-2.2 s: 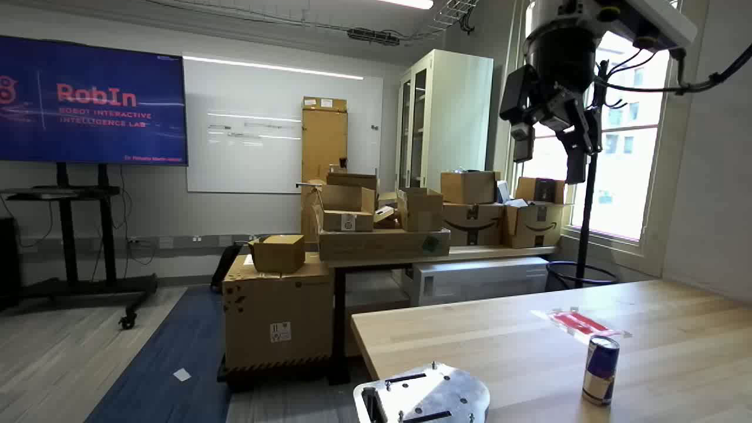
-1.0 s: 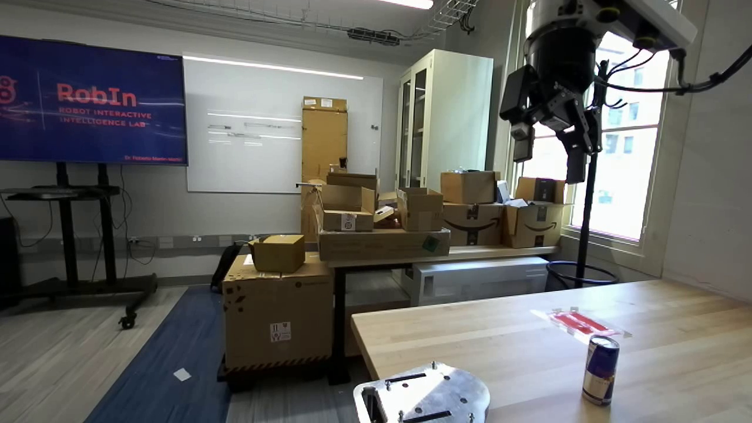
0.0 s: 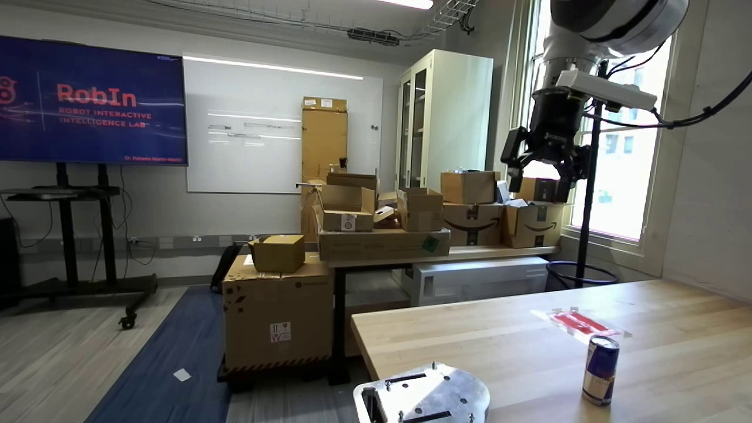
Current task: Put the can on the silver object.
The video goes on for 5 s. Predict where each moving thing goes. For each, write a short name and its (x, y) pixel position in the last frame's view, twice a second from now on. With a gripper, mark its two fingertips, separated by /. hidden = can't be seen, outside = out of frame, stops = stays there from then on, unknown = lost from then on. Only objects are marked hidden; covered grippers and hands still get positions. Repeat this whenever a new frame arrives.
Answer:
gripper: (558, 202)/(517, 192) (574, 216)/(533, 206) (602, 243)/(559, 234) (631, 276)/(584, 266) (644, 297)/(597, 289) (641, 308)/(594, 300) (634, 311)/(590, 308) (623, 335)/(581, 334) (626, 345)/(584, 344) (625, 352)/(583, 351) (625, 356)/(583, 355)

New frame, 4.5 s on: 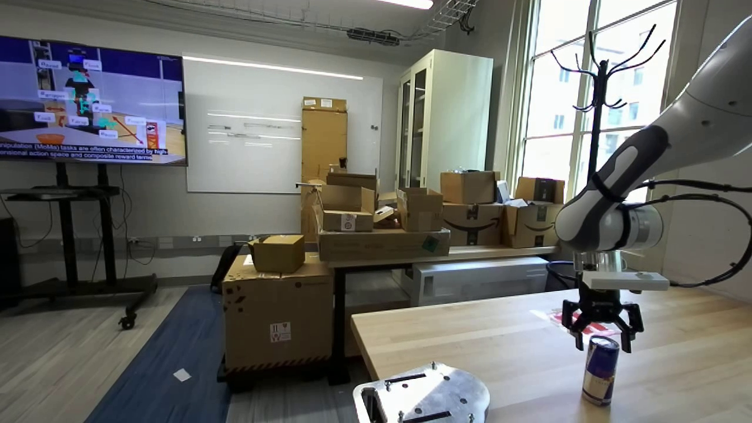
blue and silver can: (600, 370) (601, 371) (602, 371) (595, 361) (550, 324) (503, 313) (484, 321) (470, 316) (455, 327) (443, 335) (439, 344)
gripper: (624, 351)/(583, 350) (625, 356)/(583, 355) (621, 364)/(590, 363) (612, 357)/(586, 356) (562, 314)/(538, 313) (517, 306)/(494, 305) (498, 309)/(477, 311) (481, 304)/(462, 310) (463, 314)/(446, 322) (452, 322)/(435, 331) (449, 330)/(433, 339)

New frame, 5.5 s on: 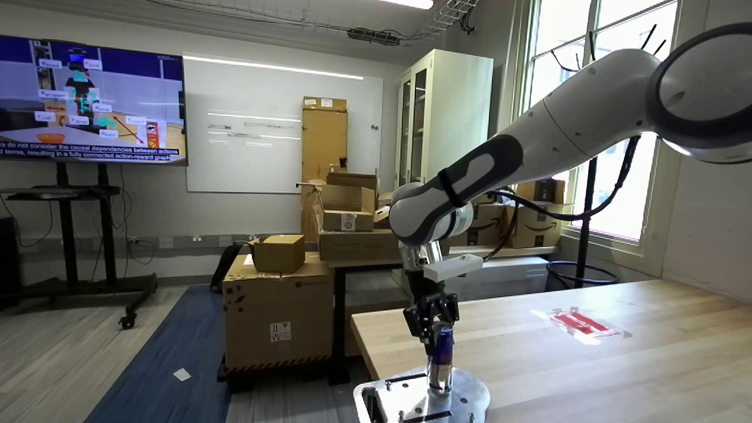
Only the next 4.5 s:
gripper: (449, 344)/(433, 353) (447, 343)/(431, 352) (449, 335)/(423, 348) (441, 294)/(412, 300) (481, 255)/(451, 255) (524, 247)/(494, 244) (549, 252)/(517, 250) (563, 261)/(530, 261) stops

